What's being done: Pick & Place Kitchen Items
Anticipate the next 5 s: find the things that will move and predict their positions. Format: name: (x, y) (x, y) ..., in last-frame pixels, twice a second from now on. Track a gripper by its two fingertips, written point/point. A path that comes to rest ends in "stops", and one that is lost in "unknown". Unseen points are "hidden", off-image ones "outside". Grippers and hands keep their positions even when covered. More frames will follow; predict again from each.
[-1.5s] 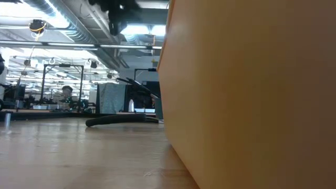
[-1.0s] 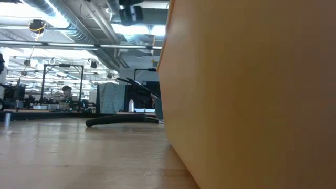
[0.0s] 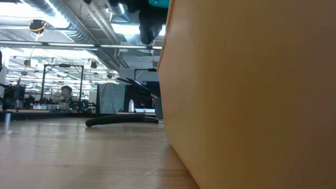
orange plastic basket: (257, 90) (257, 90) (257, 90) (257, 90) (257, 90) (257, 90) (257, 90) (257, 90) (254, 91) (246, 93) (237, 94)
teal utensil with rounded handle: (159, 3) (152, 11) (144, 20) hidden hidden hidden hidden hidden hidden hidden (154, 32)
robot's left gripper: (188, 16)/outside (183, 35)/(185, 21) (178, 33)/(178, 32) (186, 19)/(187, 17) outside outside outside outside (157, 7)/(160, 5) (105, 26)/(107, 26) (123, 21)/(124, 20)
robot's right gripper: (241, 15)/(240, 16) (222, 25)/(222, 26) (216, 23)/(215, 26) (202, 16)/(197, 21) outside outside outside outside outside outside outside

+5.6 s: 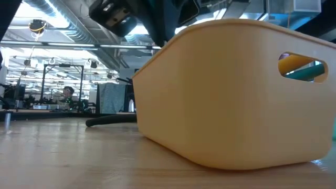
orange plastic basket: (236, 94) (236, 94) (236, 94) (236, 94) (236, 94) (236, 94) (236, 94) (214, 94) stops
teal utensil with rounded handle: hidden (184, 21) (189, 23) (195, 26) (200, 29) (203, 35) (244, 39) (239, 45) stops
robot's left gripper: (155, 42)/(159, 39) (179, 41)/(198, 27) (202, 31)/(221, 16) (227, 52)/(227, 51) (223, 98)/(223, 98) (210, 101)/(210, 101) (212, 114)/(212, 114) (195, 113)/(195, 113) (242, 46)/(242, 46) (195, 58)/(195, 58) (190, 77)/(190, 77)

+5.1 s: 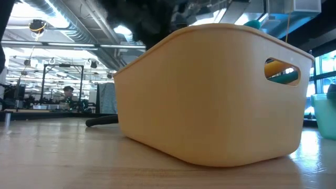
robot's left gripper: (192, 71)/(192, 71) (186, 49)/(186, 49) (186, 49)/(186, 49) (185, 51)/(185, 51) (186, 48)/(186, 48) (188, 45)/(188, 45) stops
robot's right gripper: outside outside outside (236, 54)/(250, 63) (260, 78)/(274, 80) (284, 111)/(299, 112) (285, 110)/(287, 110) (283, 111)/(291, 111) (283, 117)/(299, 117) (288, 124)/(304, 123) (285, 124)/(300, 124)

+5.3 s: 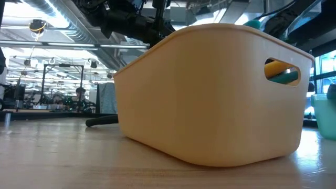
robot's left gripper: (189, 44)/(189, 44) (189, 44)/(189, 43) (189, 44)/(189, 43) (189, 43)/(189, 43) (189, 43)/(189, 43) (189, 45)/(189, 44) (191, 61)/(192, 58) (212, 96)/(216, 84) (208, 110)/(215, 100) stops
robot's right gripper: (268, 115)/(282, 115) (269, 116)/(280, 116) (272, 116)/(283, 117) (274, 120)/(285, 120) (273, 123)/(284, 123) (274, 120)/(285, 121) (279, 120)/(290, 121) (280, 123)/(291, 123) (279, 124)/(290, 124) (284, 119)/(296, 119) (287, 114)/(299, 113)

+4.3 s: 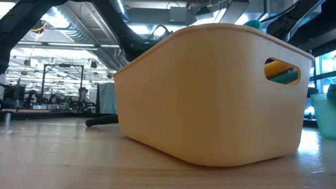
robot's left gripper: (206, 110)/(213, 100) (207, 110)/(214, 100) (207, 110)/(214, 100) (207, 110)/(214, 100) (208, 113)/(215, 103) (216, 120)/(222, 109) (213, 116)/(222, 108) (206, 123)/(216, 116) (210, 126)/(220, 118) (214, 130)/(224, 121) (218, 132)/(227, 123)
robot's right gripper: (273, 118)/(285, 119) (285, 112)/(297, 112) (289, 118)/(302, 118) (286, 121)/(298, 120) (285, 124)/(297, 123) stops

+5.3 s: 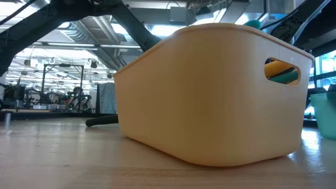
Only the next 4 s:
long slim teal utensil: hidden hidden hidden hidden hidden hidden (218, 6) (202, 4) (186, 2)
robot's left gripper: (224, 132)/(233, 123) (228, 127)/(236, 118) (231, 128)/(238, 121) (238, 122)/(239, 120) (233, 103)/(233, 102) (200, 33)/(200, 31) (185, 9)/(185, 7) outside (183, 1)/outside
robot's right gripper: (285, 125)/(297, 124) (285, 125)/(297, 124) (285, 125)/(297, 124) (285, 122)/(296, 122) (253, 78)/(262, 82) (241, 22)/(245, 32) outside outside outside

